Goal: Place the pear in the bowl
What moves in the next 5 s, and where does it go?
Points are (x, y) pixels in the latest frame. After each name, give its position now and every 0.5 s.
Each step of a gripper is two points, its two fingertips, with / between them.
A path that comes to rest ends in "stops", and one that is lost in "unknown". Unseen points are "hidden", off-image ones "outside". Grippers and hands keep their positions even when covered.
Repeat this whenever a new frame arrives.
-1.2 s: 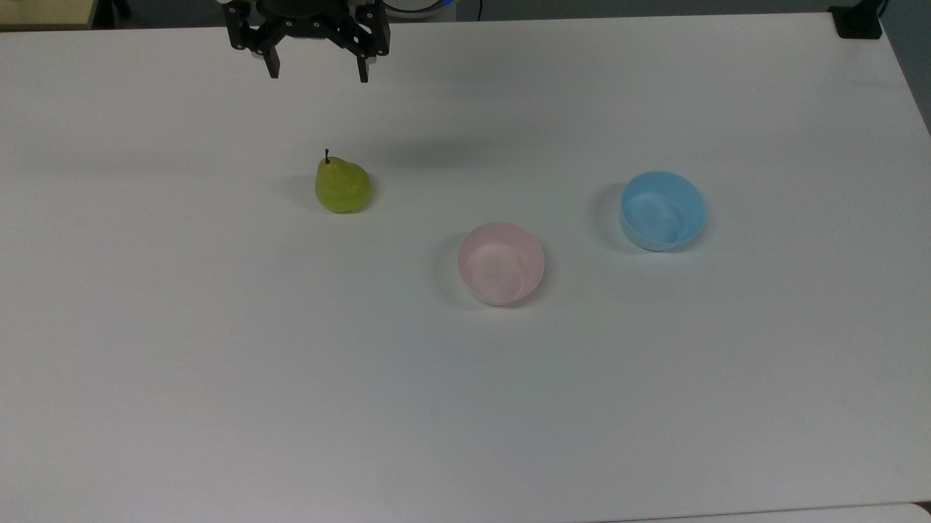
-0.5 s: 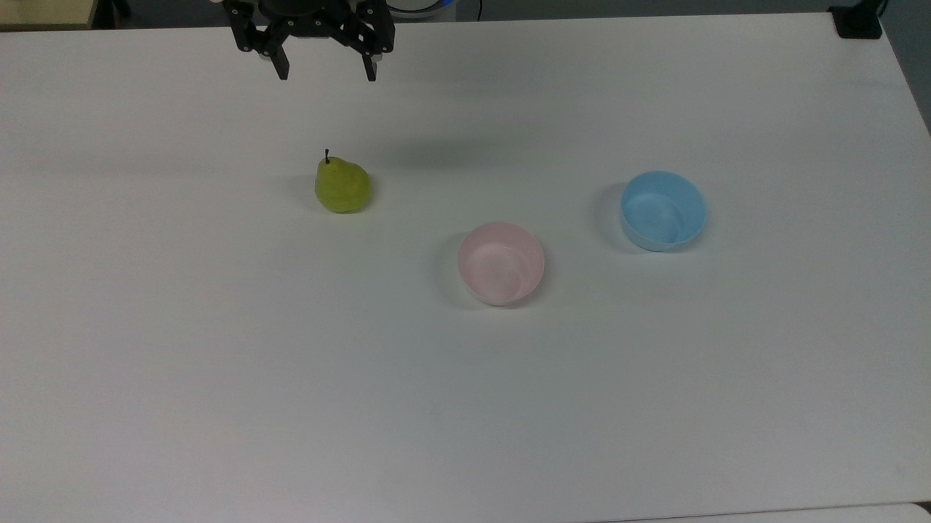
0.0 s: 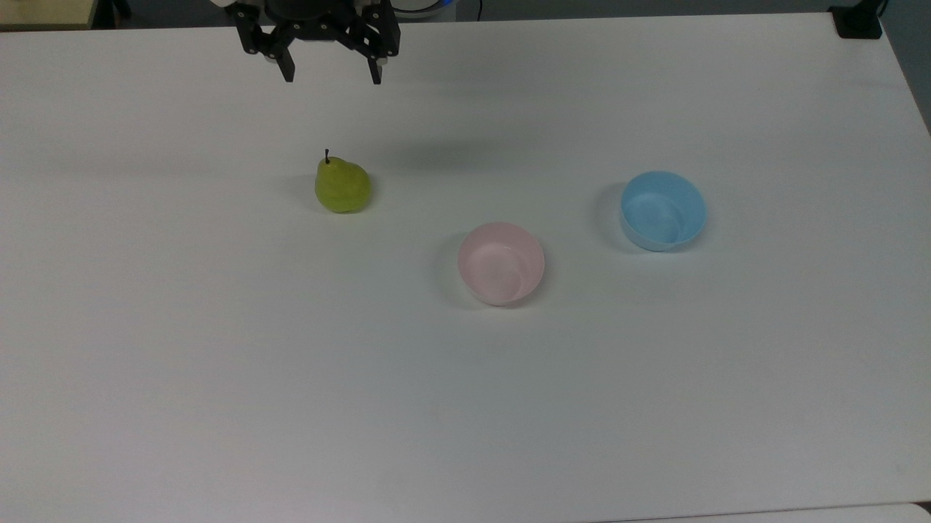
green pear: (343, 185) (343, 185) (343, 185) (343, 185) (345, 185) (346, 185) (346, 177) (391, 183) (478, 231) (498, 257) (503, 279)
gripper: (297, 76)/(375, 79) (379, 161)/(453, 159) (409, 204)/(478, 197) (324, 173)/(388, 163) (326, 175)/(385, 164) (323, 179)/(373, 168) (320, 174)/(371, 164) (361, 179)/(419, 173) (452, 225)/(508, 224) (475, 251)/(529, 250) (474, 256)/(538, 256)

